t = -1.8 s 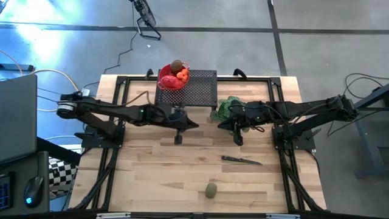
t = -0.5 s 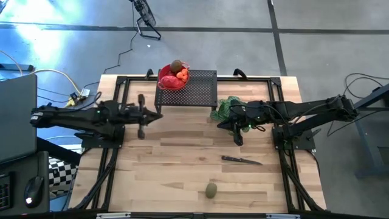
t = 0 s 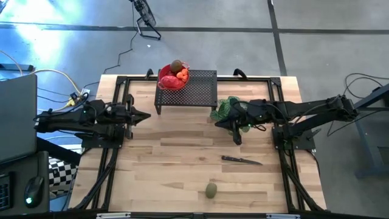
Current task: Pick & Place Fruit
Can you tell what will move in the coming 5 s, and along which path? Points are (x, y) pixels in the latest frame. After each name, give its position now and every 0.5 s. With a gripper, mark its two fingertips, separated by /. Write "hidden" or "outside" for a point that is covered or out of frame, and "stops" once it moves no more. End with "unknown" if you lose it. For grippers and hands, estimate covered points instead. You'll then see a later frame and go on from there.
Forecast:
robot's right gripper: (215, 124)/(215, 124) (209, 121)/(209, 121) (196, 129)/(196, 129) (197, 145)/(197, 145) (198, 158)/(198, 158) (199, 179)/(199, 179) (215, 193)/(215, 193) (212, 188)/(220, 189) (209, 186)/(220, 188) stops

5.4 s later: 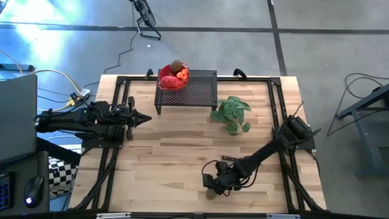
robot's right gripper: (208, 187)/(218, 189) (210, 181)/(218, 179) (208, 167)/(213, 165) (198, 173)/(198, 173) (193, 185)/(193, 185) (218, 197)/(218, 197) (216, 196)/(221, 196) (211, 197)/(223, 199) (209, 192)/(220, 195) (210, 192)/(221, 195) (211, 190)/(222, 191)

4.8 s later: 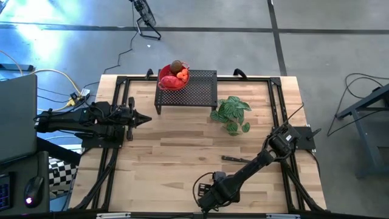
green kiwi fruit: hidden hidden hidden hidden hidden hidden (183, 83) (181, 71) (177, 66) (175, 67) (174, 68)
robot's left gripper: (152, 119)/(152, 119) (152, 119)/(152, 119) (152, 119)/(152, 119) (152, 119)/(152, 119) (152, 119)/(152, 119) (152, 119)/(152, 119) (152, 119)/(152, 119) (151, 114)/(151, 114) (150, 106)/(150, 106) stops
robot's right gripper: (211, 191)/(221, 193) (213, 186)/(224, 186) (213, 187)/(223, 187) (213, 187)/(222, 187) (204, 169)/(213, 166) (191, 128)/(199, 122) (179, 93)/(185, 87) (175, 73)/(181, 67) (169, 70)/(174, 64) stops

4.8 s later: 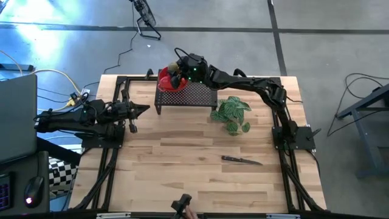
robot's right gripper: (168, 70)/(173, 63) (167, 71)/(172, 64) (168, 72)/(174, 64) (167, 68)/(174, 59) (176, 69)/(182, 60) (194, 77)/(197, 71) (213, 97)/(214, 94) (223, 107)/(223, 107) (226, 126)/(226, 126) (237, 150)/(237, 150) (235, 154)/(236, 150)

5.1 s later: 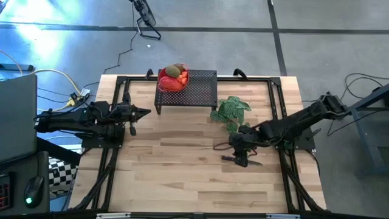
black-handled knife: (241, 161) (241, 161) (241, 161) (241, 161) (241, 160) (241, 160) (233, 152) (222, 138) (212, 112) (205, 92) (205, 87)
robot's right gripper: (233, 155)/(234, 148) (230, 161)/(231, 151) (231, 162)/(232, 153) (231, 163)/(232, 154) (231, 161)/(232, 155) (232, 160)/(232, 157) (226, 156)/(227, 154) (213, 134)/(214, 132) (205, 100)/(207, 98) (198, 81)/(200, 80) (200, 75)/(202, 74)

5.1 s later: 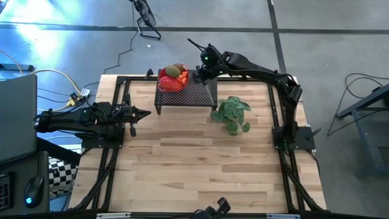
robot's left gripper: (151, 112)/(151, 112) (151, 112)/(151, 112) (151, 112)/(151, 112) (151, 112)/(151, 112) (151, 112)/(151, 112) (151, 111)/(151, 111) (151, 111)/(151, 111) (140, 104)/(140, 104) (137, 105)/(137, 105) (138, 106)/(138, 106) (142, 108)/(142, 108)
robot's right gripper: (200, 75)/(202, 75) (200, 77)/(203, 76) (200, 75)/(203, 74) (197, 72)/(201, 71) (195, 73)/(195, 73) (183, 96)/(183, 96) (185, 110)/(185, 110) (212, 108)/(212, 108) (229, 107)/(229, 107) (242, 106)/(242, 106) (252, 106)/(252, 106)

